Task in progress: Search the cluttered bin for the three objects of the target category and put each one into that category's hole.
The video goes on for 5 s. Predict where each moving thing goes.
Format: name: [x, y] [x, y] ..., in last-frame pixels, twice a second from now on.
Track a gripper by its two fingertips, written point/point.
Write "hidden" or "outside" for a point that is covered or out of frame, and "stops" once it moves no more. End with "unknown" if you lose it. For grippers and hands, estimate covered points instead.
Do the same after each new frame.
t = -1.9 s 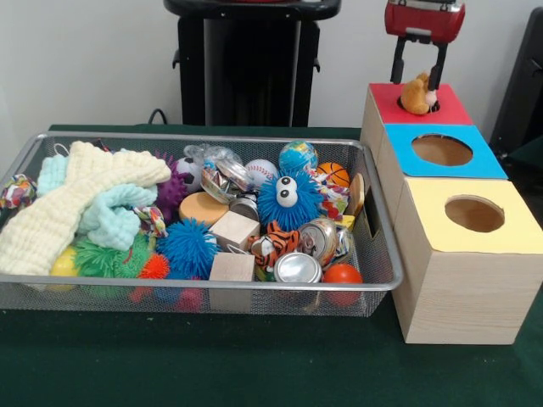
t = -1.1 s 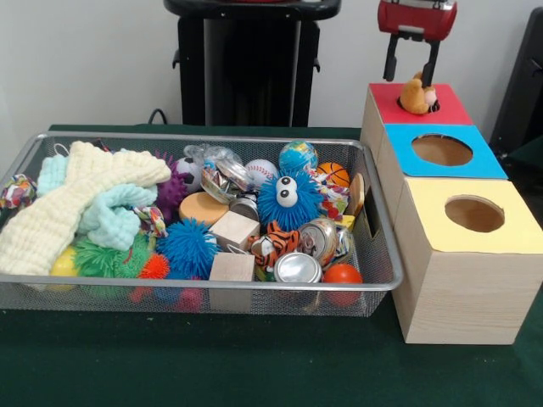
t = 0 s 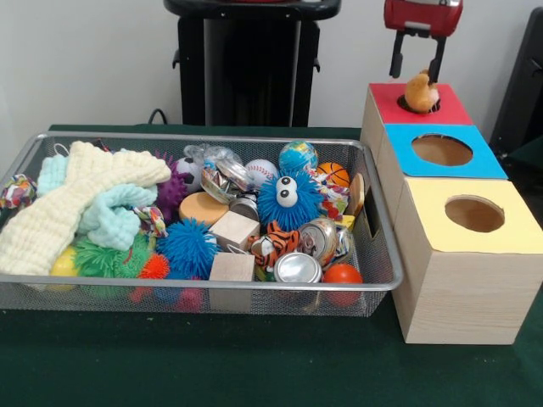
gripper: [426, 78]/[399, 74] [436, 60]/[409, 56] [435, 54]/[408, 51] [435, 52]/[407, 49] [444, 43]/[416, 40] [433, 38]/[433, 38] [433, 38]/[433, 38] [428, 40]/[428, 40] [412, 58]/[412, 58] [413, 78]/[413, 78] [423, 90]/[423, 90]

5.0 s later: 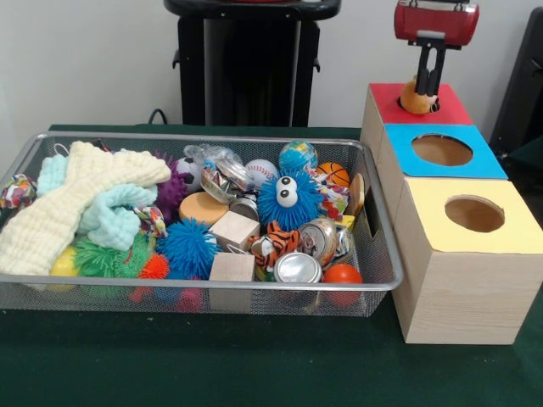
gripper: [423, 93]/[423, 93] [413, 115]/[413, 115] [411, 120]/[411, 120] [411, 119]/[411, 119] [414, 113]/[414, 113] [429, 97]/[429, 97] [425, 95]/[425, 95] [410, 100]/[410, 100] [411, 99]/[411, 99] [433, 80]/[433, 80] [442, 59]/[442, 59]

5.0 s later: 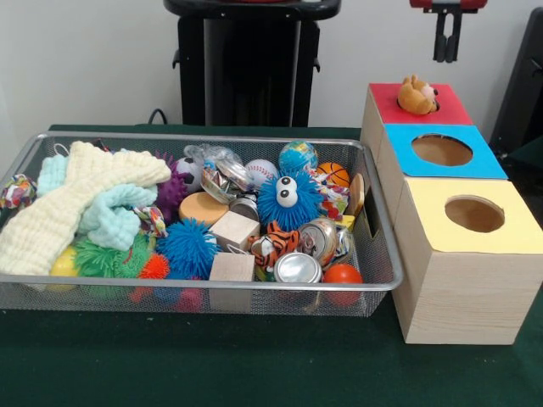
gripper: [440, 59]/[440, 59] [405, 64]/[405, 64] [398, 80]/[398, 80] [407, 74]/[407, 74] [400, 62]/[400, 62] [387, 73]/[387, 73] [386, 74]/[386, 74] [391, 76]/[391, 76] [386, 79]/[386, 79] [382, 86]/[382, 86] [389, 86]/[389, 86]

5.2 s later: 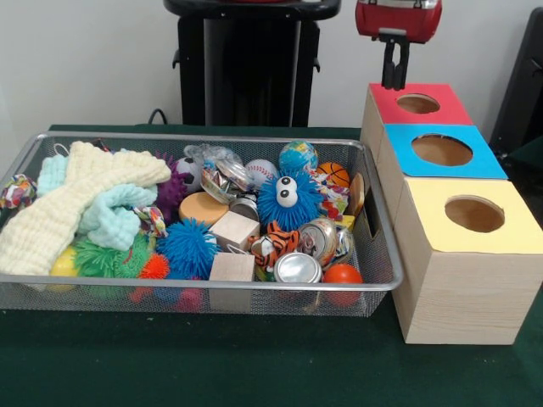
gripper: [390, 87]/[390, 87] [361, 100]/[361, 100] [313, 124]/[313, 124] [296, 149]/[296, 149] [297, 173]/[297, 173] [293, 189]/[293, 189] [286, 205]/[286, 205] [289, 217]/[289, 217] [290, 225]/[290, 225] [272, 236]/[272, 236] [283, 242]/[253, 241]

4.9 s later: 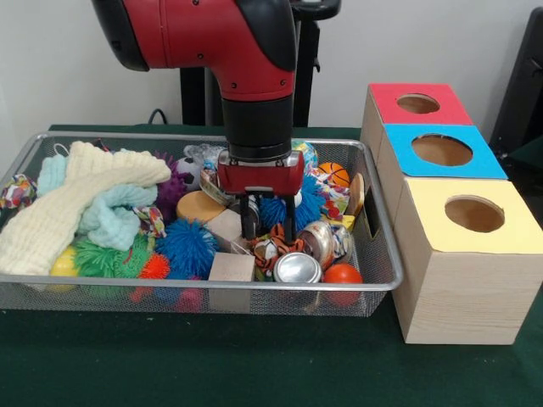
striped plush tiger: [277, 249] [280, 253] [284, 258] [286, 261] [285, 262] [283, 263] [283, 253] [287, 232] [296, 208] [312, 173] [320, 131]
can with silver lid: [298, 278] [299, 278] [303, 278] [306, 279] [306, 279] [308, 278] stops
smooth orange ball: [343, 284] [344, 285] [349, 286] [353, 287] stops
gripper: [279, 241]/[253, 240] [290, 247]/[259, 247] [301, 256]/[271, 257] [304, 264]/[274, 265] [284, 266]/[284, 266] [284, 265]/[284, 265] [283, 249]/[283, 249] [280, 222]/[280, 222] [292, 207]/[292, 207] [313, 169]/[313, 169] [316, 122]/[316, 122]

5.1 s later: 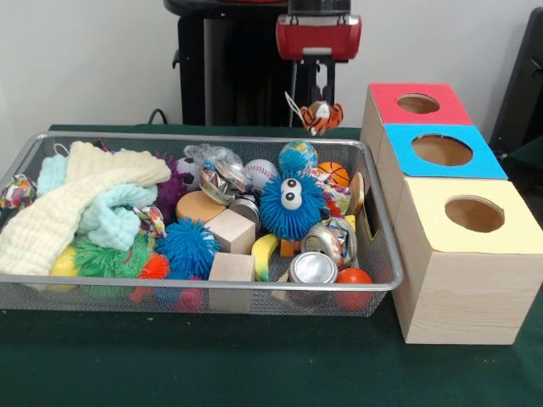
striped plush tiger: [321, 117] [337, 85] [371, 67] [391, 61] [393, 64] [396, 75] [397, 83] [402, 85] [410, 89] [414, 92] [414, 95]
gripper: [319, 107]/[319, 107] [335, 76]/[335, 76] [373, 59]/[373, 59] [387, 54]/[387, 54] [389, 58]/[389, 58] [394, 71]/[394, 71] [394, 77]/[394, 77] [400, 78]/[400, 78] [409, 83]/[409, 83] [412, 86]/[412, 86] [411, 94]/[411, 94]

